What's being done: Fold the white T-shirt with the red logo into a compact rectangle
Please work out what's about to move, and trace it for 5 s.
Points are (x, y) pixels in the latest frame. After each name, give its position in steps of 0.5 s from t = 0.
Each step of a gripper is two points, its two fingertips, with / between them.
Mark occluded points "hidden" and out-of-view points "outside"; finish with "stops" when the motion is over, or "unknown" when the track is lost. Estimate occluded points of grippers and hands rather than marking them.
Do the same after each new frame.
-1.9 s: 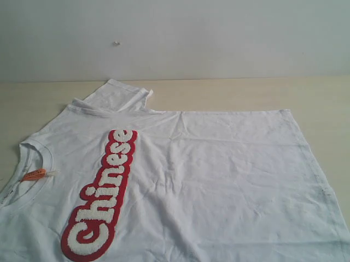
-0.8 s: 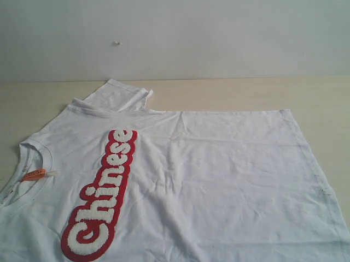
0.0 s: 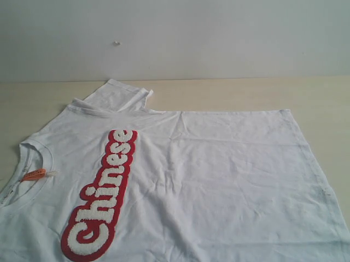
robot's left gripper: outside outside outside outside outside outside outside outside (15, 172)/outside (37, 144)/(18, 193) (37, 152)/(16, 197)
robot's right gripper: outside outside outside outside (327, 156)/(327, 156) (290, 192)/(289, 181) (298, 254)/(293, 173) (309, 249)/(296, 162) (309, 229)/(287, 160) (309, 209)/(292, 153) (311, 204)/(295, 156)

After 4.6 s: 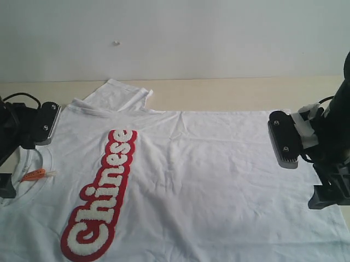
white T-shirt with red logo: (171, 188) (171, 188) (171, 188) (171, 188) (171, 188) (171, 188) (171, 188) (170, 187) (170, 186) (168, 186) (154, 174)
robot's left gripper: (33, 149)/(14, 195) (38, 154)/(18, 198) (48, 152)/(32, 195) (53, 157)/(39, 200) (54, 156)/(39, 199) (55, 164)/(32, 205) (61, 159)/(39, 199) (57, 167)/(37, 206) (60, 165)/(46, 203) (50, 179)/(50, 182) (32, 123)/(32, 126)
robot's right gripper: (311, 206)/(294, 152) (306, 205)/(292, 158) (302, 217)/(288, 172) (293, 202)/(288, 179) (289, 190)/(289, 188) (289, 190)/(289, 188) (289, 190)/(289, 188) (289, 190)/(289, 188) (289, 190)/(289, 188) (289, 189)/(289, 187) (299, 153)/(299, 151)

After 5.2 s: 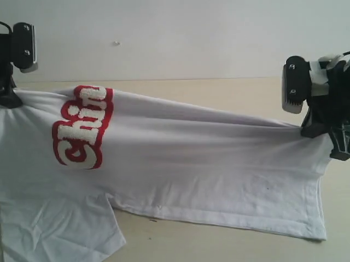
white T-shirt with red logo: (148, 169) (148, 134) (151, 140) (160, 165) (181, 206) (168, 211) (156, 210) (149, 201) (146, 192) (144, 187) (143, 187)
robot's left gripper: (18, 102)/(18, 106) outside outside outside outside outside outside (21, 143)/(22, 146) (3, 112)/(14, 127) outside (28, 161)/(28, 161)
robot's right gripper: (308, 132)/(308, 129) (344, 84)/(344, 81) outside outside outside outside (291, 164)/(292, 162) (269, 141)/(271, 139) (261, 149)/(280, 120) (270, 134)/(271, 133) (268, 147)/(268, 147)

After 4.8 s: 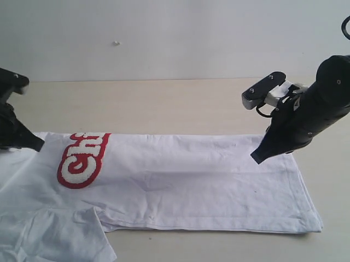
white T-shirt with red logo: (144, 187) (143, 187) (142, 187) (142, 187) (142, 187) (142, 187) (142, 187) (145, 186) (148, 185) (155, 182) (156, 182)
robot's left gripper: (22, 142)/(22, 142) (20, 165)/(20, 165) outside outside outside outside outside outside (62, 235)/(63, 233) (66, 165)/(67, 163) (56, 139)/(65, 128)
robot's right gripper: (269, 145)/(269, 145) (270, 151)/(270, 151) (271, 154)/(271, 154) (257, 161)/(257, 161) (255, 149)/(255, 149) (255, 147)/(255, 147) stops

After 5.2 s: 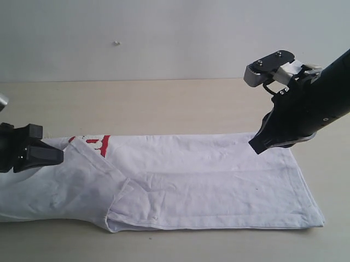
white T-shirt with red logo: (156, 182) (156, 182) (156, 182) (156, 182) (156, 182) (157, 182) (159, 182) (180, 181) (205, 180) (226, 179) (231, 181)
robot's left gripper: (64, 158)/(64, 157) (80, 192)/(80, 192) (58, 143)/(58, 143) outside outside/(2, 179) (4, 190)/(22, 177) (19, 193)/(21, 191) (50, 146)/(52, 143) (157, 115)/(158, 111) (247, 136)/(250, 134) (275, 137)/(299, 123)
robot's right gripper: (255, 145)/(255, 144) (255, 145)/(255, 144) (255, 144)/(255, 144) (255, 144)/(255, 144) (255, 145)/(255, 145) (255, 147)/(255, 146) (255, 145)/(255, 145) (255, 144)/(255, 144) (257, 139)/(257, 139) (277, 107)/(277, 107) (280, 106)/(280, 106)

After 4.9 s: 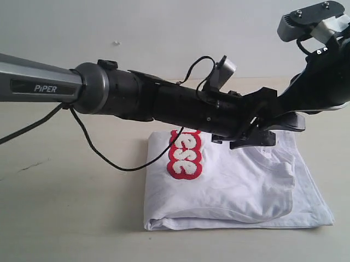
white T-shirt with red logo: (231, 181) (231, 181) (231, 181) (231, 181) (234, 181) (242, 183) (252, 184) (261, 185) (269, 186) (269, 186) (273, 188)
robot's left gripper: (276, 140)/(305, 123) (197, 161)/(204, 159) (161, 146)/(172, 144) (142, 153)/(152, 152) (146, 153)/(155, 152) (149, 155)/(159, 154) (151, 155)/(160, 154) (153, 155)/(162, 154) (176, 165)/(185, 164) (220, 200)/(231, 201) (238, 217)/(250, 217)
robot's right gripper: (279, 105)/(280, 105) (283, 114)/(283, 114) (277, 175)/(308, 171) (264, 185)/(301, 190) (264, 199)/(293, 203) (294, 202)/(297, 202) (306, 169)/(309, 169) (321, 183)/(341, 183) (314, 178)/(342, 177) (331, 179)/(332, 179) outside

